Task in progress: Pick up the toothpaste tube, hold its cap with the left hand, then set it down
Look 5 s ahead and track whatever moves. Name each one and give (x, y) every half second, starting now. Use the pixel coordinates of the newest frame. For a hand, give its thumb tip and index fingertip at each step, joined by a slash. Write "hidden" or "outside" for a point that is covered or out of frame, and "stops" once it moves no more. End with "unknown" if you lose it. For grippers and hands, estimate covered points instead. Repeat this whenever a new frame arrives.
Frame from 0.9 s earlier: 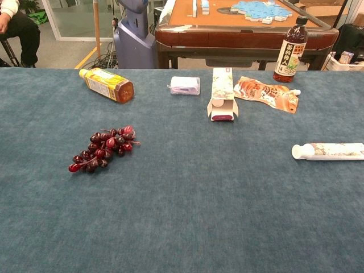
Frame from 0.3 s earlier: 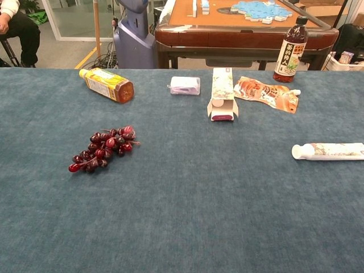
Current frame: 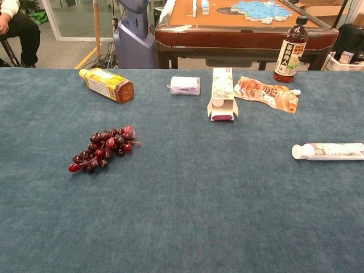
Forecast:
white floral toothpaste tube: (332, 151) (332, 151) (332, 151) (332, 151) (333, 152) (332, 151) (315, 126) (282, 94) (241, 91) (220, 96) (214, 100)
left robot hand: outside outside outside outside outside outside outside (10, 111)/(61, 62) (43, 116)/(97, 66) (81, 130)/(140, 87) (97, 140)/(158, 103)
right robot hand: outside (351, 134)/(329, 106) (340, 152)/(320, 128) (330, 159)/(314, 137) (327, 161)/(316, 142) (323, 157)/(316, 141) (302, 130)/(293, 115) (265, 100)/(251, 87) (227, 100)/(210, 88) (206, 106)/(190, 93) (200, 109)/(183, 95)

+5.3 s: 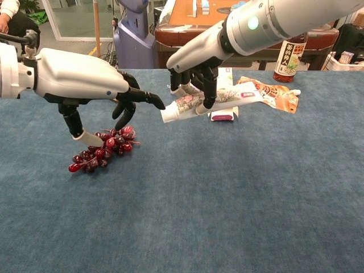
white floral toothpaste tube: (212, 101) (211, 101) (211, 100) (211, 97) (210, 95) (209, 93) (210, 91) (228, 99) (240, 120) (224, 125) (219, 122)
left robot hand: (102, 144)/(164, 108) (102, 146)/(164, 111) (100, 148)/(162, 112) (98, 149)/(160, 114) (96, 151)/(157, 117) (94, 153)/(153, 122) (94, 151)/(150, 121) (77, 142)/(133, 107) (44, 137)/(100, 94) (16, 137)/(68, 91) (0, 131)/(43, 81)
right robot hand: (197, 111)/(181, 97) (195, 111)/(180, 98) (194, 111)/(180, 98) (193, 110)/(179, 97) (192, 109)/(178, 96) (191, 107)/(178, 95) (191, 103)/(179, 90) (208, 109)/(197, 95) (231, 124)/(216, 110) (253, 114)/(226, 90) (283, 100)/(250, 59)

